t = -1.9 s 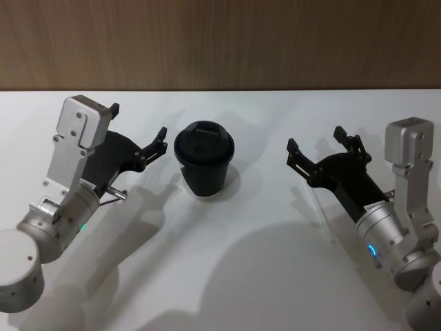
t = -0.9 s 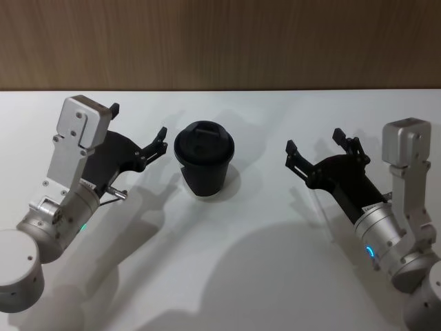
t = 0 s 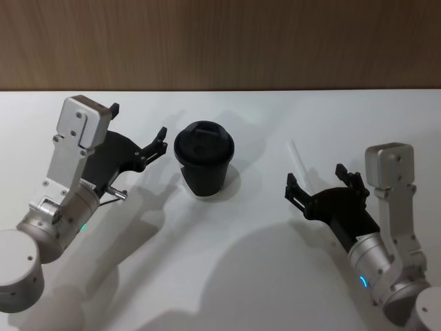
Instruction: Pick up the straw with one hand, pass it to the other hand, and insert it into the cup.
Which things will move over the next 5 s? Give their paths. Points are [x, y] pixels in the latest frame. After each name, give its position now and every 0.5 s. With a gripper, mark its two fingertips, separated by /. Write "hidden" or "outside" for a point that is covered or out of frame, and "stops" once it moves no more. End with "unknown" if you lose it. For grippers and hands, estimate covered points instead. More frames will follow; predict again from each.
white translucent straw: [312, 191] [312, 191] [312, 191] [312, 191] [312, 191] [312, 191] [312, 191] [312, 191] [304, 191] [306, 177] [308, 127]
robot's right gripper: [292, 174]/[339, 164] [302, 183]/[349, 171] [304, 188]/[348, 176] [307, 192]/[351, 181] [307, 195]/[349, 185] [307, 197]/[341, 187] [310, 197]/[330, 191] [309, 198]/[319, 194] [305, 198]/[307, 197] [309, 181]/[311, 181] [317, 126]/[319, 126]

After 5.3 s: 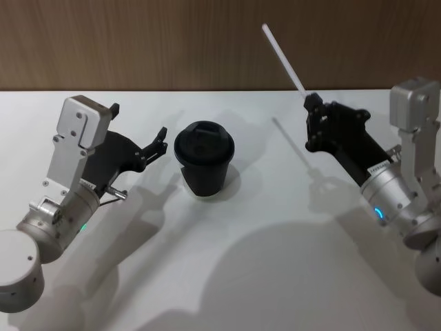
white translucent straw: [307, 95] [281, 61] [248, 32] [213, 4] hidden hidden hidden hidden hidden hidden hidden
robot's left gripper: [117, 106]/[163, 130] [117, 106]/[163, 130] [117, 106]/[163, 130] [117, 106]/[163, 130] [117, 106]/[163, 130] [117, 106]/[163, 130] [112, 93]/[159, 116] [95, 50]/[146, 71] [99, 21]/[146, 37] [113, 2]/[155, 11] outside
robot's right gripper: [310, 97]/[313, 96] [285, 57]/[287, 56] [252, 29]/[254, 27] outside outside outside outside stops

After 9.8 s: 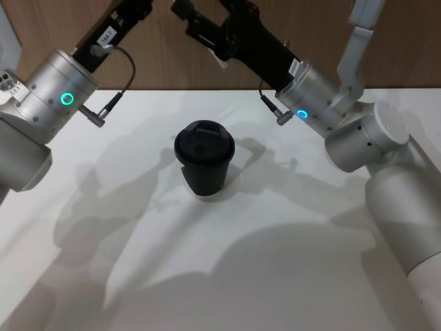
white translucent straw: [174, 1] [167, 6] [163, 16] [163, 30] [167, 45] [174, 53] [182, 63] [186, 71] [188, 77] [190, 93] [192, 121]
robot's left gripper: outside outside outside [166, 4]/[167, 4] [171, 19]/[172, 20] [182, 32]/[184, 33] [191, 47]/[192, 48] [195, 55]/[196, 56] [198, 60]/[199, 61] [201, 68]/[202, 69] [203, 72]/[212, 77]
robot's right gripper: outside outside [212, 11]/outside [221, 26]/outside [223, 33]/[252, 4] stops

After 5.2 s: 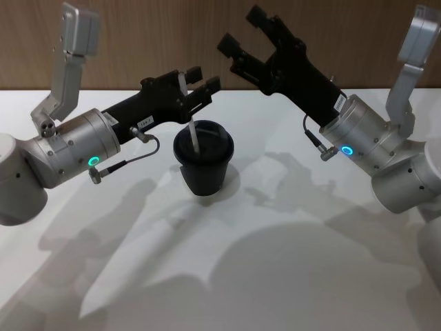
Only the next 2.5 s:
robot's left gripper: [201, 71]/[216, 80] [191, 80]/[221, 96] [185, 92]/[217, 110] [178, 96]/[209, 113] [169, 96]/[201, 115] [161, 99]/[194, 119]
robot's right gripper: [224, 35]/[253, 7] [224, 35]/[253, 7] [228, 43]/[258, 14] [241, 66]/[270, 38] [242, 92]/[266, 64] [244, 106]/[263, 78]

